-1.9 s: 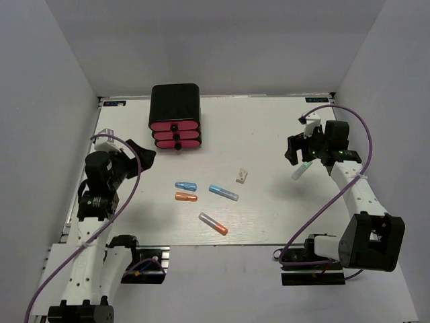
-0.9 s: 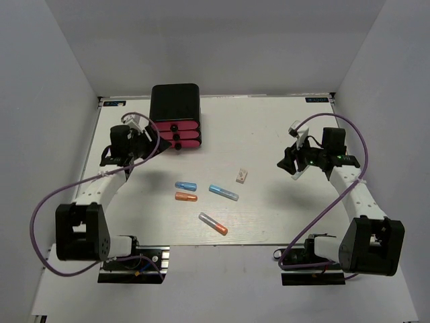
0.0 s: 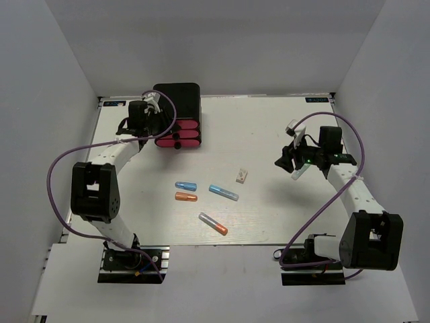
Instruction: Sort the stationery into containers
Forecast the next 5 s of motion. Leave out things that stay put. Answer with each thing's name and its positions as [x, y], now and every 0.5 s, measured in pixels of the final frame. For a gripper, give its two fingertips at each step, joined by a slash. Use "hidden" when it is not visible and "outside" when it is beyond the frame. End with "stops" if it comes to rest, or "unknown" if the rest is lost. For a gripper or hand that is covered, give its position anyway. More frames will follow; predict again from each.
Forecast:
pale green highlighter: [302, 170] [302, 170] [302, 170] [302, 170] [300, 170] [298, 170] [263, 152] [201, 119] [177, 127] [171, 136] [171, 138]
robot's left gripper: [174, 130]/[180, 128] [172, 145]/[178, 143] [165, 150]/[181, 147] [158, 160]/[175, 159] [153, 171]/[170, 168] [151, 177]/[168, 172] [156, 185]/[171, 177] [159, 187]/[172, 178] [160, 189]/[172, 179] [160, 189]/[173, 179] [168, 185]/[169, 185]
robot's right gripper: [275, 162]/[282, 154] [277, 162]/[286, 155] [290, 172]/[290, 157] [307, 172]/[302, 159] [306, 175]/[301, 164] [305, 175]/[302, 169] [266, 167]/[263, 163] [195, 120]/[195, 114] [169, 132]/[170, 127] [172, 131]/[173, 120] [207, 134]/[207, 134]

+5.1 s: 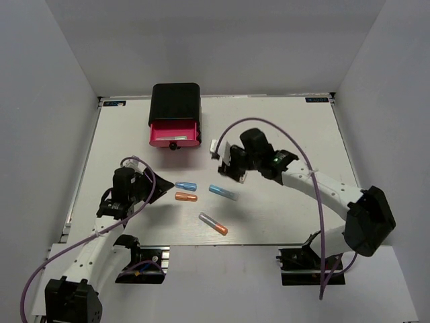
blue highlighter: [224, 192] [224, 192] [224, 192] [208, 156] [184, 127] [172, 129] [172, 134] stops
robot's left gripper: [166, 190]/[173, 184] [162, 191]/[174, 183] [162, 193]/[174, 186] [165, 189]/[177, 183] [165, 187]/[177, 182] [164, 185]/[176, 182] [171, 178]/[177, 178] [204, 188]/[210, 191] [212, 209]/[221, 224] [215, 209]/[218, 227] [215, 212]/[217, 230]
robot's right gripper: [221, 174]/[223, 161] [223, 195]/[226, 180] [222, 195]/[224, 184] [218, 180]/[219, 175] [179, 129]/[180, 122] [169, 132]/[170, 122] [193, 132]/[194, 128] [232, 163]/[236, 154] [256, 146]/[265, 136] [264, 146]/[273, 136] [265, 151]/[274, 142]

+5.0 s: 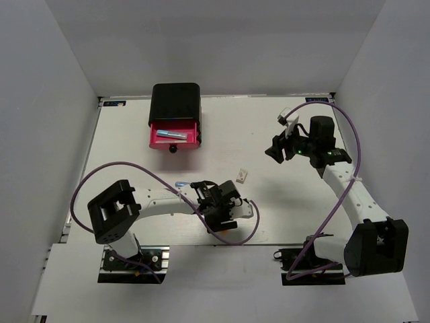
orange and grey highlighter: [213, 223] [212, 218] hidden hidden hidden [182, 135] [182, 135] [181, 135] [181, 135] [181, 134] hidden
robot's left gripper: [215, 212]/[217, 230] [215, 217]/[216, 222] [220, 168]/[224, 173] [189, 119]/[194, 123] [180, 119]/[184, 124] [171, 115]/[184, 128] [173, 146]/[173, 146] [169, 167]/[169, 167] [164, 161]/[164, 161] [165, 146]/[165, 146] [168, 136]/[169, 134]
robot's right gripper: [265, 151]/[274, 142] [266, 153]/[275, 144] [267, 157]/[275, 148] [267, 159]/[273, 152] [267, 159]/[274, 150] [266, 161]/[274, 151] [269, 157]/[270, 156] stops

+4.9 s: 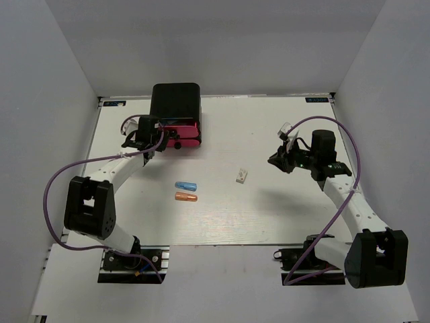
white eraser: [242, 176] [242, 176] [242, 176] [242, 176] [242, 176] [242, 176] [242, 176] [242, 176] [242, 176] [242, 176] [227, 165]
robot's left gripper: [167, 137]/[168, 136] [167, 136]/[170, 127] [169, 133]/[169, 133] [172, 154]/[173, 148] [175, 143]/[178, 133] [178, 137]/[179, 132] [174, 152]/[176, 143] [171, 159]/[176, 144] [160, 186]/[167, 172] [156, 198]/[164, 183] [158, 198]/[164, 183]
robot's right gripper: [268, 160]/[270, 158] [268, 159]/[270, 158] [268, 159]/[270, 158] [268, 160]/[270, 158] [268, 160]/[270, 158] [268, 160]/[270, 159] [265, 174]/[269, 163] [256, 195]/[250, 178] [249, 175]/[239, 162] [245, 179]/[238, 173] [233, 175]/[229, 170]

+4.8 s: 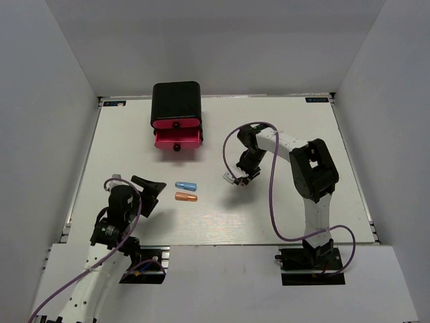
white eraser: [243, 180] [204, 144] hidden hidden hidden [189, 134] hidden hidden hidden hidden hidden
robot's left gripper: [157, 199]/[164, 184] [161, 197]/[166, 182] [161, 195]/[166, 180] [165, 191]/[169, 179] [174, 172]/[175, 171] [181, 150]/[182, 148] [183, 146]/[185, 136] [183, 144]/[185, 137] [183, 145]/[187, 133] [185, 140]/[187, 134] [183, 151]/[189, 142]
robot's right gripper: [245, 184]/[240, 180] [202, 140]/[202, 133] [181, 133]/[182, 127] [183, 138]/[185, 126] [199, 135]/[199, 135] [227, 149]/[227, 149] [235, 149]/[235, 149] [239, 148]/[239, 148] [241, 148]/[241, 148] stops

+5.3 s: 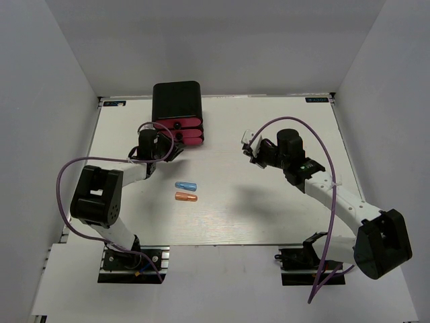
robot's left gripper: [182, 148]/[185, 145] [177, 148]/[182, 140] [178, 152]/[182, 146] [177, 153]/[182, 146] [177, 150]/[182, 143] [178, 148]/[183, 142] [179, 153]/[181, 149] [173, 167]/[181, 157] [159, 173]/[164, 168] [153, 199]/[161, 189] [154, 203]/[162, 193]
robot's right gripper: [244, 151]/[244, 151] [244, 152]/[244, 152] [245, 151]/[245, 151] [246, 153]/[246, 153] [246, 153]/[246, 153] [245, 154]/[245, 154] [242, 165]/[243, 158] [232, 192]/[228, 172] [198, 195]/[197, 187] [188, 191]/[189, 179] [190, 190]/[191, 184]

